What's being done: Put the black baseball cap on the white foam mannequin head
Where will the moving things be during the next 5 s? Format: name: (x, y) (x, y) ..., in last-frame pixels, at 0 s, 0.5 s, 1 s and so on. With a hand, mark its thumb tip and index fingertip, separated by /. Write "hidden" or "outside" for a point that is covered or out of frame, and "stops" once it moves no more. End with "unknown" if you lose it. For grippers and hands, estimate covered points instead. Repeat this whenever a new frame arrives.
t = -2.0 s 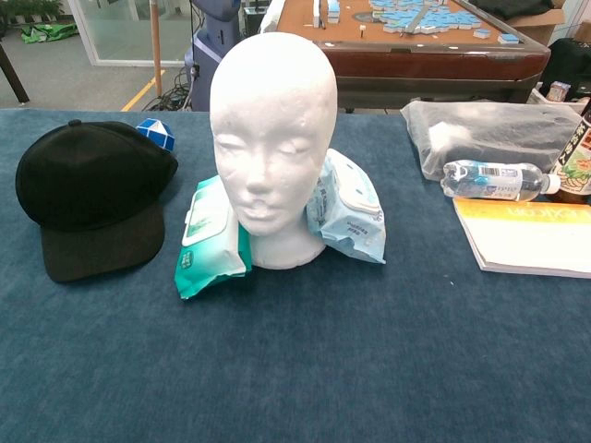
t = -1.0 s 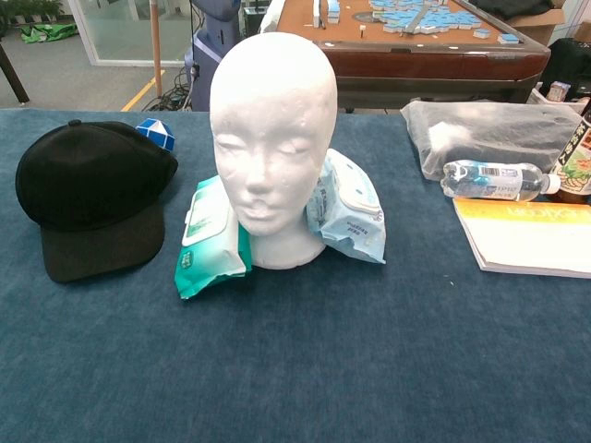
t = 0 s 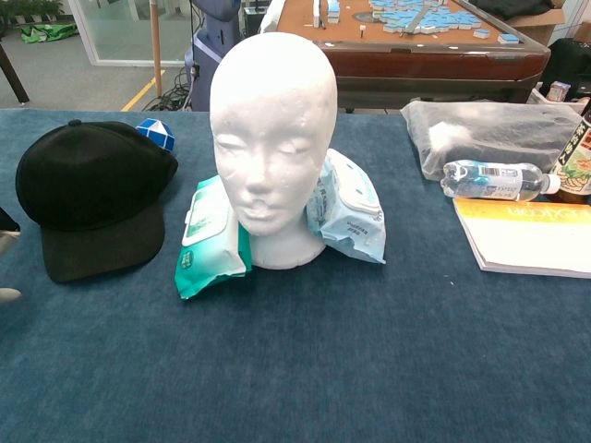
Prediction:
black baseball cap: (96, 196) (96, 196) (96, 196) (96, 196) (97, 193) (91, 184) (90, 183) (91, 186) (91, 186) (91, 186) (90, 182)
five-fingered robot hand: (19, 294)/(0, 256) (51, 291)/(15, 263) (72, 285)/(36, 260) (78, 284)/(44, 259) (79, 282)/(44, 257) (56, 266)/(22, 242) (47, 268)/(14, 243) (53, 275)/(23, 251) (67, 274)/(39, 249) (73, 272)/(46, 248) (72, 264)/(44, 239)

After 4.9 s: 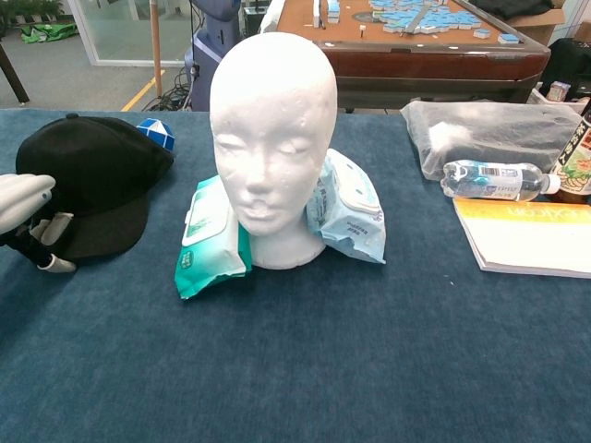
black baseball cap: (90, 184) (91, 171) (93, 155) (94, 152) (100, 153) (102, 150) (98, 145) (87, 141) (82, 130) (82, 111) (94, 83)
five-fingered robot hand: (74, 268)/(45, 243) (68, 247)/(44, 223) (71, 221)/(61, 192) (71, 213)/(69, 185) (68, 203)/(69, 186) (66, 193)/(70, 180) (57, 173)/(60, 161) (38, 136)/(42, 126) (25, 96)/(30, 85) (30, 58)/(35, 46) (40, 22)/(46, 16)

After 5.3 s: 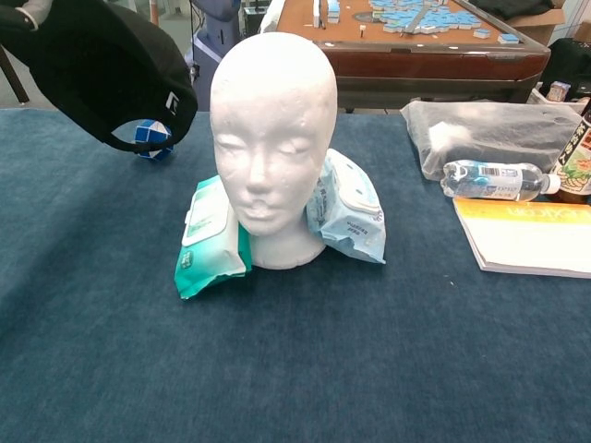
black baseball cap: (103, 65) (143, 36) (180, 25) (231, 24) (262, 31) (253, 54) (247, 75) (252, 81) stops
five-fingered robot hand: (46, 0)/(53, 0) outside outside outside outside (200, 14)/(203, 5) (184, 45)/(188, 27) (183, 80)/(189, 64) (171, 70)/(178, 53) (167, 99)/(163, 55) (153, 149)/(143, 67)

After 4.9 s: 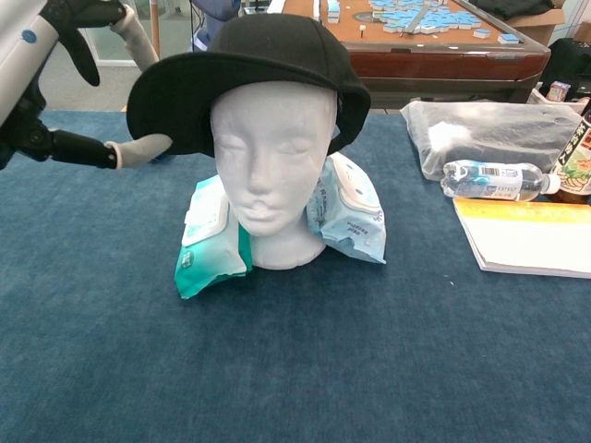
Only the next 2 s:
five-fingered robot hand: (170, 140)/(155, 71) (87, 183)/(95, 56) (40, 202)/(47, 82) outside outside

